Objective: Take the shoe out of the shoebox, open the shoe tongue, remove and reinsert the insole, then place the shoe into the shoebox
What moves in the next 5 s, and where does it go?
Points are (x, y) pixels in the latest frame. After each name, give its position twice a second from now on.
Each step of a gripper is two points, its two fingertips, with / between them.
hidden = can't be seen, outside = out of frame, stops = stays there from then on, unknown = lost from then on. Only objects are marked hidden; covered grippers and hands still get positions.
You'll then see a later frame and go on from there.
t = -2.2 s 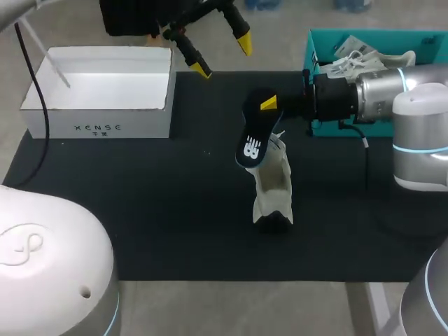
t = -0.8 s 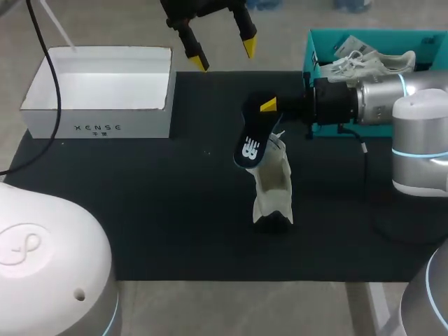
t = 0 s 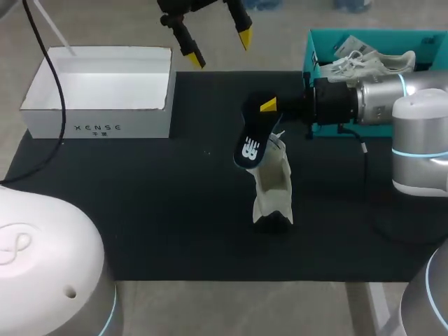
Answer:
black insole: (258, 128) (258, 128) (258, 128) (258, 128) (258, 128) (258, 128) (258, 128) (257, 127) (257, 126) (255, 128) (245, 135)
robot's left gripper: (246, 50)/(206, 67) (203, 68)/(173, 97) (217, 78)/(196, 117) (222, 87)/(205, 126) (244, 99)/(228, 137) (250, 97)/(239, 134) (246, 99)/(239, 136) (254, 103)/(248, 131) (254, 115)/(254, 116) (252, 119)/(252, 120) (241, 125)/(241, 126)
robot's right gripper: (260, 110)/(260, 112) (260, 110)/(260, 112) (260, 110)/(260, 112) (260, 110)/(260, 112) (260, 110)/(260, 112) (260, 110)/(260, 112) (260, 110)/(260, 112) (260, 110)/(260, 112) (260, 109)/(260, 111) (264, 108)/(266, 117) (290, 113)/(301, 138)

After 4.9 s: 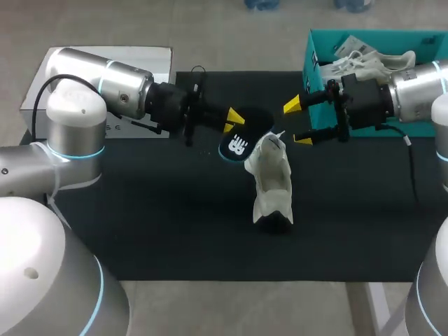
black insole: (246, 134) (240, 141) (237, 144) (234, 147) (235, 147) (236, 149) (240, 163) (245, 178) (260, 182) (266, 182) (271, 180)
robot's left gripper: (243, 124)/(243, 125) (238, 132)/(238, 133) (233, 138)/(233, 139) (232, 139)/(232, 140) (233, 138)/(232, 139) (233, 138)/(233, 138) (233, 138)/(233, 139) (233, 168)/(233, 169) (259, 176)/(259, 176) (265, 174)/(264, 175) (266, 175)/(266, 175)
robot's right gripper: (284, 112)/(293, 137) (295, 109)/(316, 134) (306, 132)/(332, 142) (329, 146)/(354, 141) (336, 147)/(363, 144) stops

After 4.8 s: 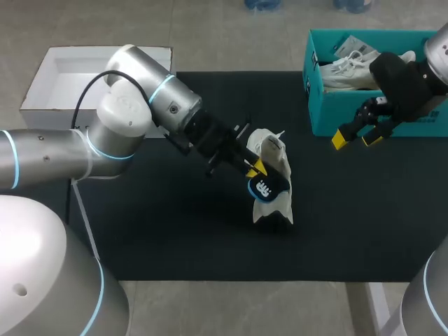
black insole: (270, 182) (274, 177) (277, 177) stops
robot's left gripper: (266, 176)/(265, 177) (269, 172)/(268, 172) (274, 169)/(274, 169) (278, 160)/(264, 181) (280, 167)/(273, 178) (278, 173)/(277, 174) (277, 173)/(276, 173) (283, 163)/(269, 179) (281, 175)/(277, 180) (278, 169)/(277, 170) (277, 178)/(276, 178)

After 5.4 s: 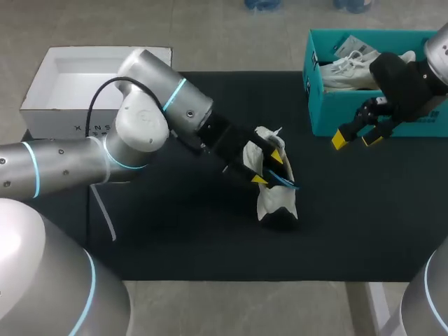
robot's left gripper: (281, 165)/(269, 181) (283, 170)/(275, 182) (281, 172)/(280, 173) (274, 177)/(274, 178) (283, 163)/(272, 178) (280, 165)/(272, 182) (285, 172)/(283, 176) (280, 166)/(280, 167) (282, 177)/(279, 181) (289, 159)/(273, 187) (283, 167)/(275, 181)

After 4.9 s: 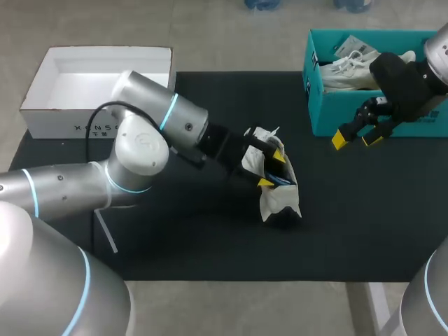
robot's left gripper: (284, 164)/(274, 183) (284, 176)/(284, 176) (280, 174)/(280, 174) (284, 179)/(281, 184) (288, 158)/(270, 184) (283, 152)/(261, 178) (282, 151)/(260, 176) (290, 153)/(262, 174) (297, 153)/(268, 173) (297, 163)/(281, 172) (286, 183)/(286, 183)
robot's right gripper: (336, 147)/(363, 144) (336, 147)/(363, 144) (336, 147)/(363, 144) (336, 147)/(363, 144) (336, 147)/(363, 144) (336, 147)/(363, 144) (336, 147)/(363, 144) (336, 147)/(363, 144) (360, 142)/(388, 139) (365, 147)/(393, 144) (365, 147)/(393, 144)

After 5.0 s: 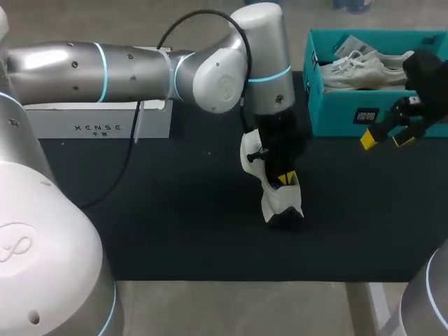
robot's left gripper: (286, 183)/(286, 183) (284, 196)/(284, 196) (287, 183)/(287, 183) (281, 196)/(281, 196) (285, 180)/(285, 180) (281, 169)/(281, 169) (282, 167)/(274, 171) (294, 163)/(265, 176) (298, 145)/(266, 159) (281, 122)/(262, 133) (271, 153)/(271, 153)

